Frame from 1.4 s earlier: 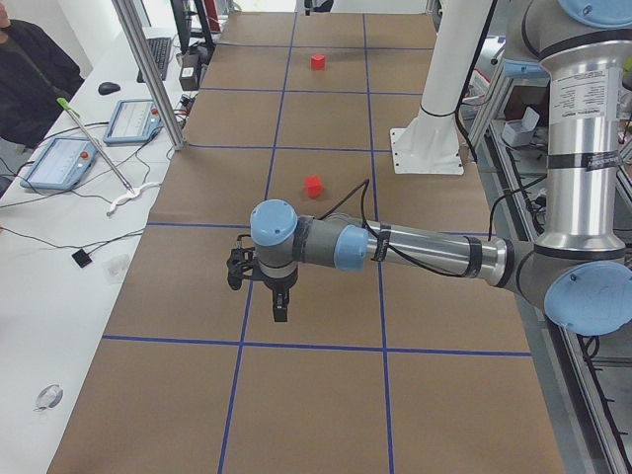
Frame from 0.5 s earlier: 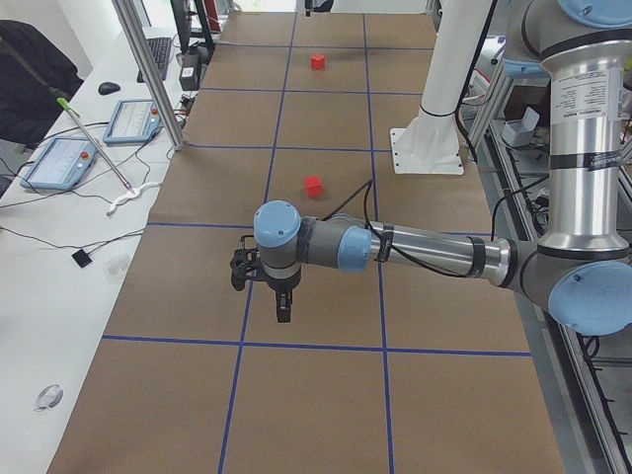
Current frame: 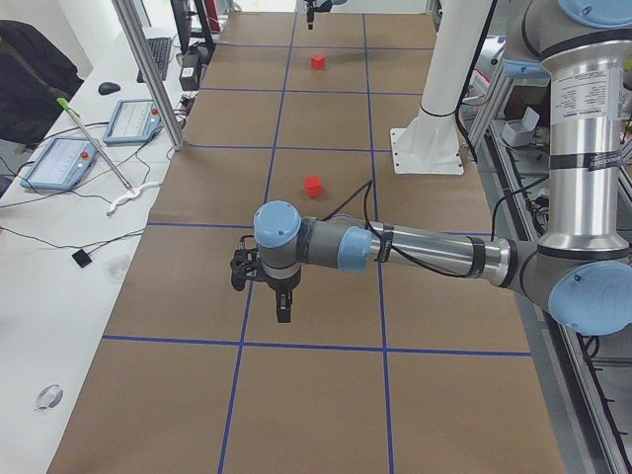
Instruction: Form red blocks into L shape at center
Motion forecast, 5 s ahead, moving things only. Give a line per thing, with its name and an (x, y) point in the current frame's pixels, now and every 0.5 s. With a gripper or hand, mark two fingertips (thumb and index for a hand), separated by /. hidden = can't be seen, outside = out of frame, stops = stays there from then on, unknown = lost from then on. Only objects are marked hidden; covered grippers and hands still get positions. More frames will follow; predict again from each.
red cube block: (318, 62) (318, 62) (318, 62) (318, 62) (318, 62) (317, 62) (314, 69) (307, 82) (304, 99) (306, 122) (306, 129)
robot's left gripper: (285, 317)/(287, 283) (285, 315)/(287, 282) (284, 312)/(286, 278) (283, 307)/(286, 274) (284, 306)/(287, 273) (287, 303)/(290, 269) (288, 301)/(291, 268) (286, 293)/(290, 261) stops
robot's right gripper: (312, 32)/(310, 25) (312, 44)/(314, 36) (309, 53)/(315, 45) (312, 59)/(320, 51) (315, 62)/(323, 54) (317, 64)/(323, 57) (311, 65)/(315, 60) (300, 74)/(304, 70) (305, 102)/(309, 97) (305, 125)/(308, 119) (303, 139)/(305, 131)

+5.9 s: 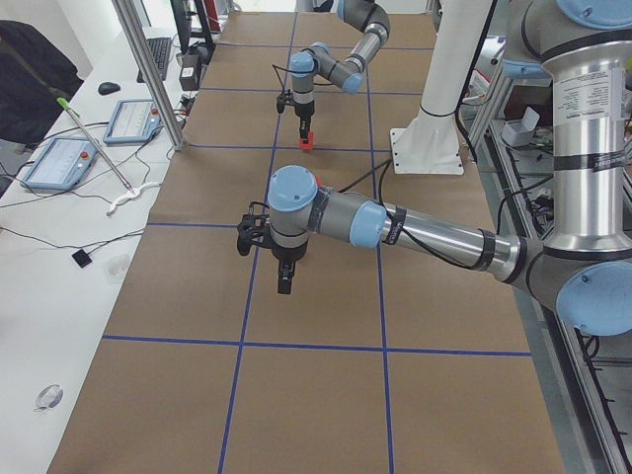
robot's left gripper: (285, 289)/(289, 256) (284, 289)/(289, 256) (285, 288)/(289, 256) (285, 287)/(289, 255) (285, 287)/(290, 254) (285, 286)/(290, 254) (285, 283)/(289, 250) (294, 228)/(294, 201) (311, 194)/(309, 172) (318, 180)/(314, 161) (321, 179)/(316, 162)
robot's right gripper: (306, 144)/(308, 136) (308, 146)/(310, 138) (309, 146)/(310, 138) (309, 147)/(311, 139) (310, 147)/(311, 139) (309, 148)/(310, 135) (305, 138)/(306, 125) (306, 94)/(310, 84) (306, 74)/(309, 64) (307, 62)/(308, 52) (307, 62)/(309, 52)

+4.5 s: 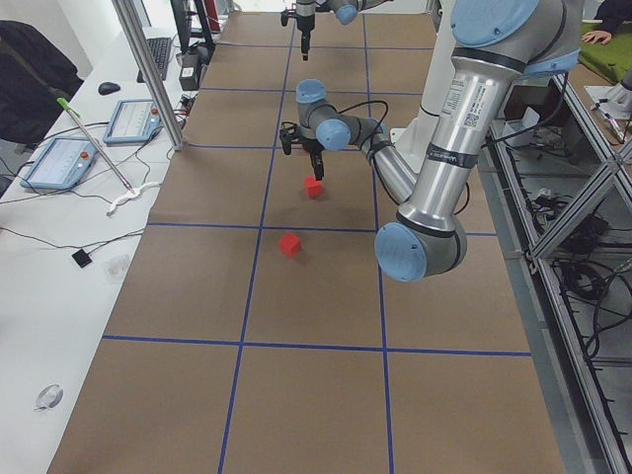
red cube block: (313, 186) (313, 186) (313, 186) (313, 186) (313, 186) (313, 185) (308, 180) (304, 174) (291, 157) (285, 147) (289, 144)
human hand on the right: (591, 40)/(583, 39) (591, 40)/(583, 39) outside outside outside outside outside (594, 16)/(604, 11) outside outside outside
robot's left gripper: (318, 180)/(314, 161) (321, 179)/(316, 162) (319, 183)/(314, 166) (316, 188)/(312, 171) (315, 191)/(311, 175) (314, 192)/(310, 177) (313, 192)/(310, 180) (303, 180)/(302, 170) (285, 158)/(287, 149) (283, 150)/(285, 142) (286, 146)/(289, 138)

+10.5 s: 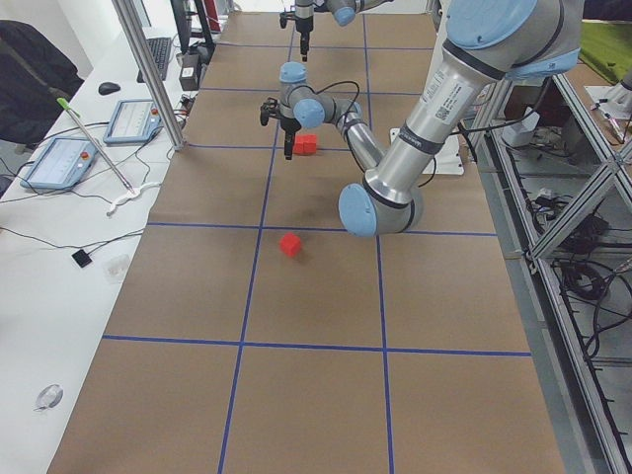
red cube block: (289, 244) (289, 244) (289, 244) (289, 244) (289, 244) (288, 244) (291, 237) (292, 205) (290, 171) (287, 152) (288, 152)
robot's left gripper: (288, 159)/(291, 142) (281, 211)/(279, 191) (289, 243)/(275, 225) (286, 251)/(268, 235) (290, 253)/(272, 237) (293, 253)/(278, 241) (294, 247)/(283, 237) (292, 210)/(279, 204) (294, 173)/(282, 169) (291, 157)/(278, 154) (289, 156)/(277, 154)

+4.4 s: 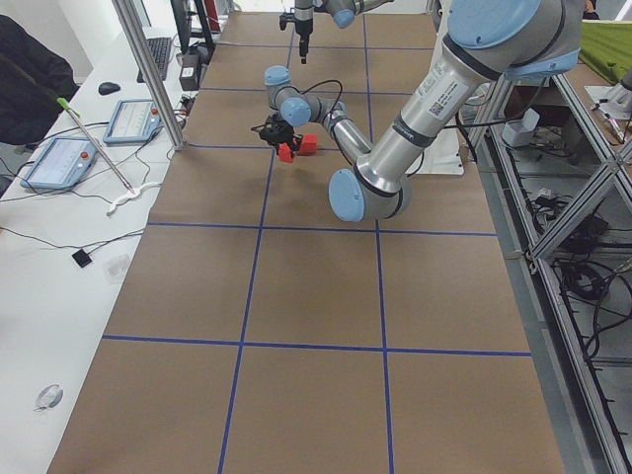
human hand on the left: outside outside outside (54, 107)/(60, 109) (96, 92)/(113, 84) (100, 89)/(119, 81) (100, 87)/(119, 80) (101, 85)/(119, 79) outside outside outside
robot's left gripper: (292, 158)/(279, 155) (289, 156)/(276, 155) (294, 155)/(282, 154) (299, 155)/(287, 155) (300, 155)/(288, 155) (301, 155)/(289, 155) (302, 155)/(289, 155) (306, 154)/(288, 154) (309, 149)/(287, 150) (310, 150)/(288, 149) (309, 194)/(288, 182)

